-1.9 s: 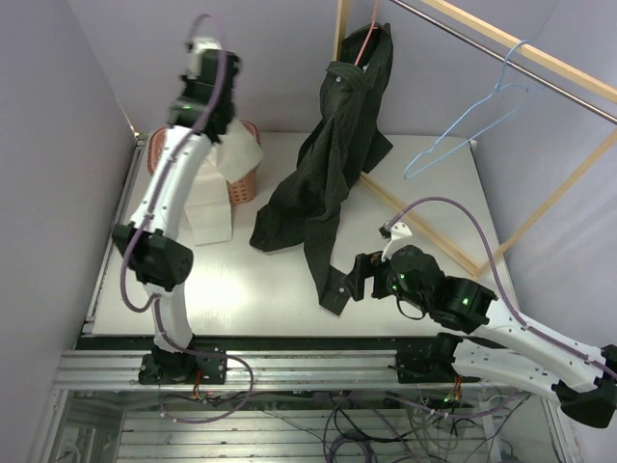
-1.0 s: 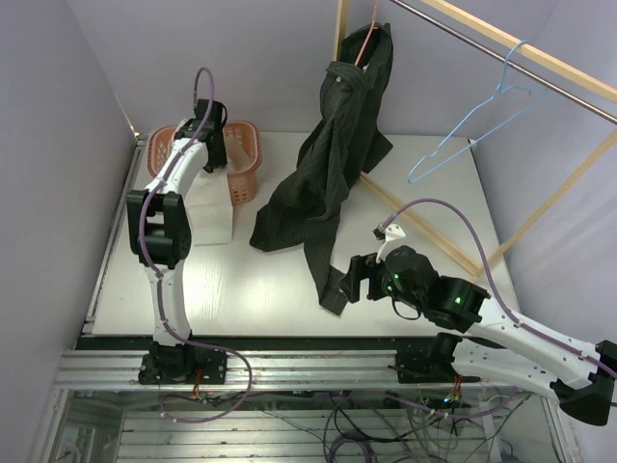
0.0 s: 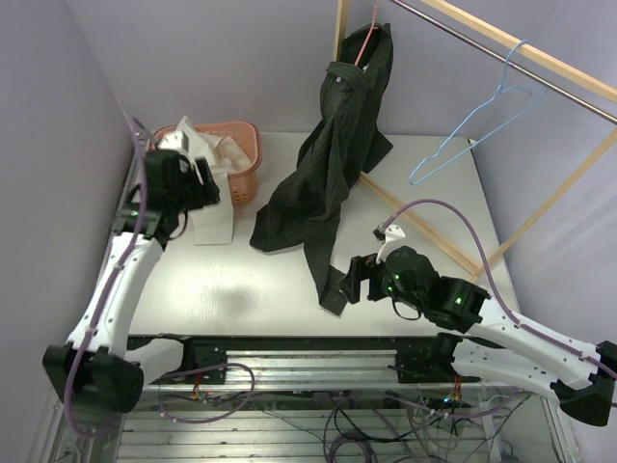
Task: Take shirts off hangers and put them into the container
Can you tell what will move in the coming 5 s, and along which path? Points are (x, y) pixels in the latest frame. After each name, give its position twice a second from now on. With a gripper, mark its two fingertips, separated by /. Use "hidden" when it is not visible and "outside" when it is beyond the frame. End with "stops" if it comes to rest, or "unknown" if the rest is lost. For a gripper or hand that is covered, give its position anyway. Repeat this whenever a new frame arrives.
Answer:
white shirt: (206, 176) (206, 176) (206, 176) (206, 176) (206, 174) (205, 154) (206, 152) (207, 150) stops
robot's left gripper: (194, 195)/(218, 190) (203, 228)/(228, 221) (190, 237)/(215, 227) (193, 243)/(214, 233) (206, 240)/(206, 240) (201, 176)/(201, 176) (208, 118)/(208, 118) (185, 145)/(213, 135) (140, 204)/(162, 197) (127, 235)/(148, 226) (128, 236)/(147, 227)
robot's right gripper: (339, 283)/(367, 273) (343, 285)/(370, 276) (343, 287)/(370, 279) (342, 288)/(368, 280) (343, 287)/(370, 279) (342, 288)/(369, 280) (339, 285)/(365, 276) (345, 281)/(372, 272) (314, 198)/(349, 185) (343, 97)/(376, 98) (334, 87)/(363, 88)

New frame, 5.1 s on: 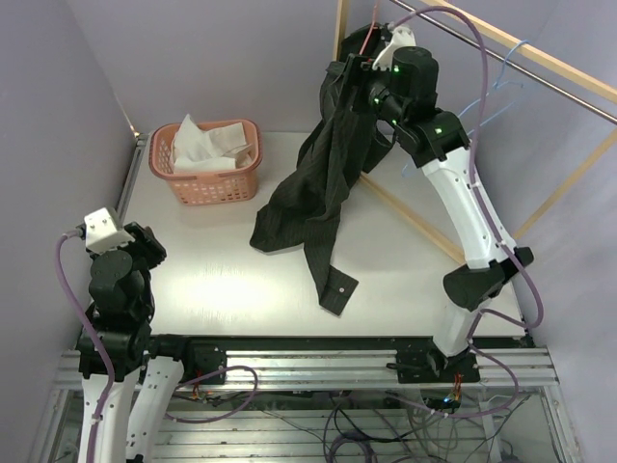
dark pinstriped shirt: (330, 165) (330, 165) (333, 167) (345, 157) (359, 153) (365, 168) (343, 211) (322, 241) (309, 257) (309, 255) (308, 251)
pink wire hanger: (362, 64) (358, 63) (357, 61) (378, 50) (389, 49) (370, 72) (319, 156) (301, 197) (294, 211) (289, 205) (286, 197)
blue wire hanger: (472, 112) (479, 117) (468, 112) (474, 112) (480, 116) (482, 119) (486, 114) (485, 112) (483, 112) stops
robot's left gripper: (128, 236)/(146, 228) (129, 236)/(146, 228) (128, 236)/(147, 228) (128, 236)/(147, 228) (129, 236)/(149, 227) (139, 229)/(167, 220) (188, 163)/(219, 172) (215, 166)/(239, 182) (203, 174)/(229, 193) (204, 182)/(229, 199) (214, 187)/(233, 200)
robot's right gripper: (330, 89)/(357, 90) (343, 100)/(350, 100) (361, 90)/(362, 90) (388, 66)/(390, 66) (391, 63)/(393, 64) (399, 94)/(401, 94) (375, 190)/(376, 189) (368, 232)/(368, 231) (360, 230)/(361, 229) (355, 224)/(355, 223) (351, 219)/(351, 218)

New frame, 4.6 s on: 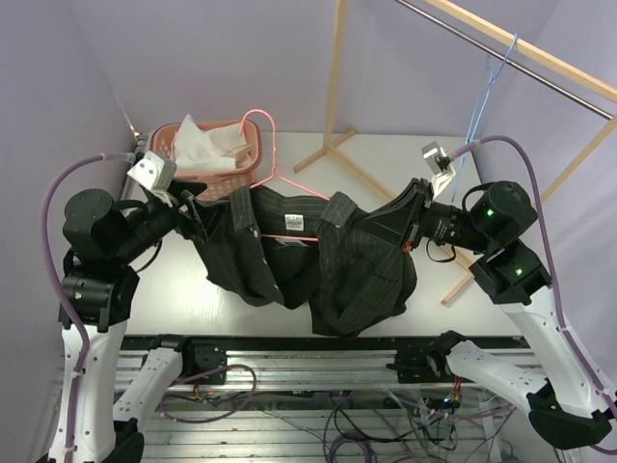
dark pinstriped shirt: (309, 255) (308, 249) (300, 236) (268, 216) (238, 214) (232, 220) (232, 222) (256, 220) (274, 254) (274, 294) (276, 301)
pink wire hanger: (288, 204) (285, 194) (265, 177) (224, 151) (205, 139) (205, 142) (208, 148) (227, 171) (253, 199) (287, 217) (314, 227)
robot's left gripper: (206, 184)/(230, 201) (225, 191)/(230, 195) (211, 193)/(211, 193) (172, 171)/(172, 171) (173, 177)/(173, 177) (170, 185)/(170, 185) (172, 190)/(172, 190) (173, 225)/(173, 225) (188, 248)/(188, 248) (222, 246)/(222, 246) (241, 247)/(241, 247)
robot's right gripper: (354, 223)/(354, 222) (349, 218)/(349, 217) (344, 193)/(358, 183) (344, 197)/(365, 181) (287, 205)/(308, 184) (256, 183)/(276, 164) (253, 158)/(255, 156) (345, 118)/(346, 117) (356, 89)/(380, 82) (388, 165)/(402, 144) (356, 220)/(360, 201)

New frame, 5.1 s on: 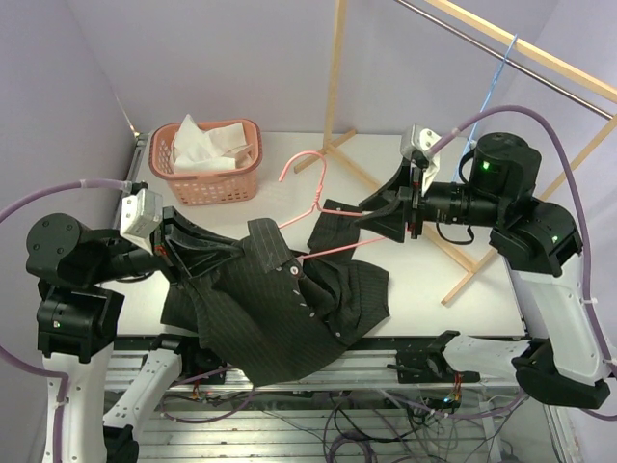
pink wire hanger: (316, 229) (322, 216) (352, 175) (390, 124) (426, 76) (437, 75) (426, 77) (424, 78) (423, 79) stops
robot's left gripper: (241, 246)/(241, 246) (236, 208)/(238, 213) (214, 186)/(235, 190) (173, 203)/(196, 199) (161, 228)/(182, 222) (163, 228)/(184, 222) (166, 228)/(190, 222) (216, 227)/(239, 229) (188, 216)/(216, 212) (149, 234)/(175, 220) (140, 242)/(167, 227)
robot's right gripper: (355, 221)/(358, 206) (361, 220)/(362, 218) (379, 193)/(381, 192) (387, 116)/(389, 116) (429, 91)/(430, 92) (434, 90)/(436, 90) (396, 98)/(427, 101) (349, 168)/(380, 152) (298, 282)/(318, 257) (286, 308)/(298, 279) (272, 312)/(279, 295)

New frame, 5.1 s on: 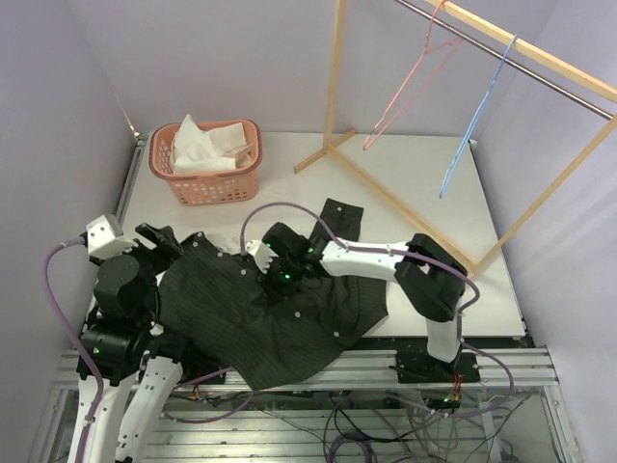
dark pinstriped shirt: (273, 302) (255, 254) (237, 206) (223, 173) (223, 197) (218, 201) (218, 201) (217, 200) (226, 199) (236, 175) (213, 129)
robot's left gripper: (140, 242)/(167, 227) (124, 256)/(148, 238) (147, 242)/(179, 225) (175, 212)/(206, 201) (197, 223)/(227, 218) (249, 237)/(282, 246) (251, 244)/(273, 249) (240, 231)/(262, 233) (244, 209)/(244, 209) (229, 95)/(229, 95) (177, 19)/(177, 19)
robot's right gripper: (269, 304)/(272, 298) (221, 154)/(222, 154) (235, 59)/(235, 58) (204, 118)/(225, 106) (272, 137)/(305, 130) (328, 176)/(362, 167) (356, 193)/(389, 184) (357, 204)/(390, 191) (351, 207)/(384, 194) (344, 206)/(377, 193) (341, 208)/(373, 195)

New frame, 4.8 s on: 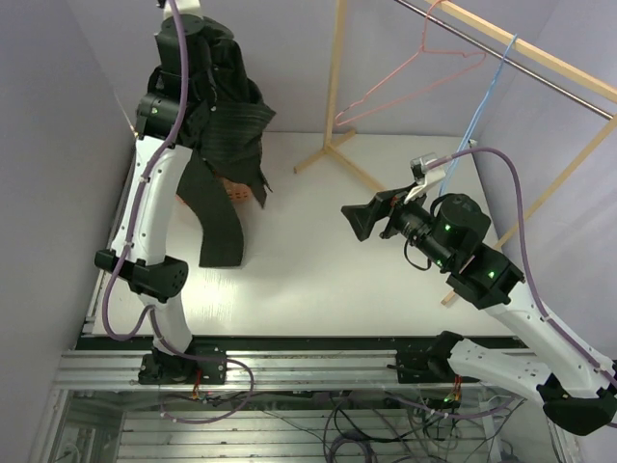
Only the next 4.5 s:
dark pinstriped shirt: (216, 129) (208, 130) (203, 146) (202, 153) (197, 159) stops
pink plastic basket: (206, 162) (206, 162) (206, 162) (206, 164) (206, 173) stops
robot's left gripper: (189, 49)/(189, 49) (164, 0)/(164, 0) (208, 136)/(208, 136) (223, 154)/(224, 154) (217, 187)/(225, 184) (199, 132)/(217, 125) (211, 192)/(226, 187) (212, 176)/(233, 172) (149, 172)/(181, 156) (135, 206)/(154, 182)
robot's right gripper: (343, 207)/(376, 193) (340, 209)/(372, 196) (345, 217)/(376, 204) (347, 225)/(377, 213) (346, 226)/(375, 214) (339, 227)/(368, 215) (347, 228)/(376, 217) stops

